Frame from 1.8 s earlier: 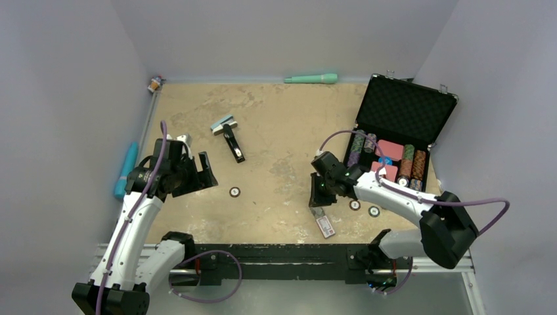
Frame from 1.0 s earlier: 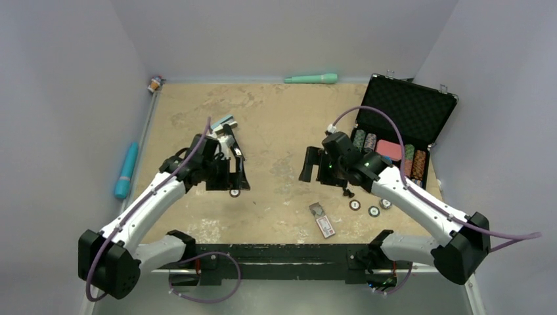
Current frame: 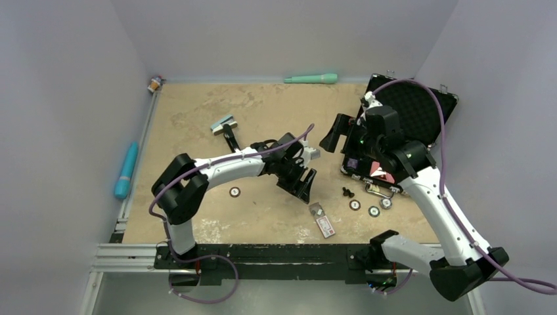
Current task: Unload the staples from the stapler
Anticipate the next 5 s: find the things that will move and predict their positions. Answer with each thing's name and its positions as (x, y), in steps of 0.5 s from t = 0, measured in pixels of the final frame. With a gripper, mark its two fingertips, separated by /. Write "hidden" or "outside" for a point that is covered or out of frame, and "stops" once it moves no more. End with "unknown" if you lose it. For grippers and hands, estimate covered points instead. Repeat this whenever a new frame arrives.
small white and red staple box: (322, 220) (322, 220) (322, 220) (325, 221) (310, 209) (295, 200) (291, 205) stops
robot's left gripper: (296, 194)/(308, 201) (306, 199)/(313, 204) (311, 202)/(315, 205) (312, 206)/(313, 206) (309, 204)/(309, 204) (279, 195)/(279, 195) (267, 202)/(278, 202) (262, 193)/(262, 193) (266, 200)/(266, 200) (273, 202)/(273, 202) (276, 205)/(276, 205)
robot's right gripper: (321, 143)/(345, 149) (323, 150)/(347, 155) (324, 153)/(348, 158) (324, 155)/(347, 160) (324, 158)/(348, 164) (318, 171)/(340, 178) (310, 196)/(319, 198) (321, 211)/(321, 211) (317, 210)/(317, 210) (314, 212)/(314, 212) (309, 210)/(309, 210)

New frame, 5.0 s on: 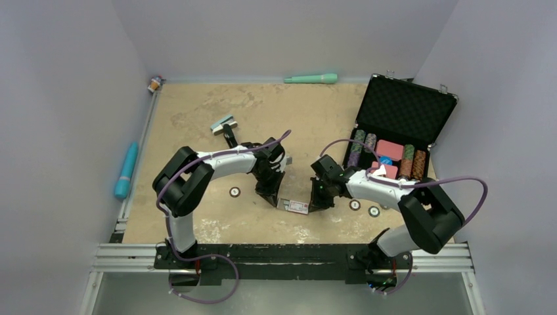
robot's left gripper: (276, 205)/(276, 205) (276, 205)/(276, 205) (277, 205)/(277, 205) (277, 205)/(277, 205) (278, 205)/(278, 205) (277, 205)/(277, 205) (276, 206)/(276, 206) (271, 204)/(271, 204) (277, 209)/(277, 209) (277, 209)/(277, 209) (266, 196)/(266, 196)
robot's right gripper: (309, 210)/(309, 210) (308, 209)/(308, 209) (306, 208)/(306, 208) (305, 207)/(305, 207) (302, 206)/(302, 206) (300, 205)/(300, 205) (299, 206)/(299, 206) (299, 206)/(299, 206) (299, 206)/(299, 206) (299, 206)/(299, 206) (303, 200)/(303, 200)

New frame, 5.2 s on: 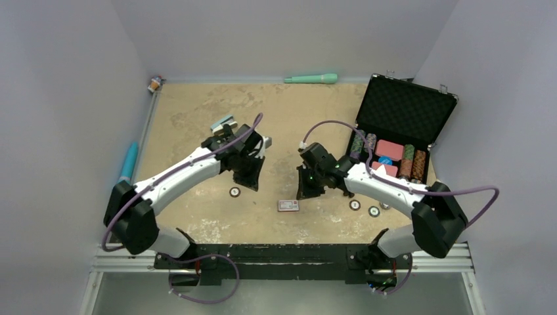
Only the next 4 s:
robot's left gripper: (257, 189)/(257, 189) (224, 190)/(224, 190) (219, 188)/(219, 188) (216, 186)/(218, 186) (196, 179)/(225, 182) (180, 158)/(209, 158) (181, 161)/(206, 159) (181, 145)/(206, 143) (183, 144)/(207, 143)
robot's right gripper: (298, 198)/(298, 198) (290, 219)/(290, 219) (284, 191)/(284, 191) (284, 138)/(299, 136) (296, 119)/(323, 116) (325, 118)/(348, 119) (339, 132)/(358, 132) (338, 137)/(355, 138) (325, 144)/(342, 147)

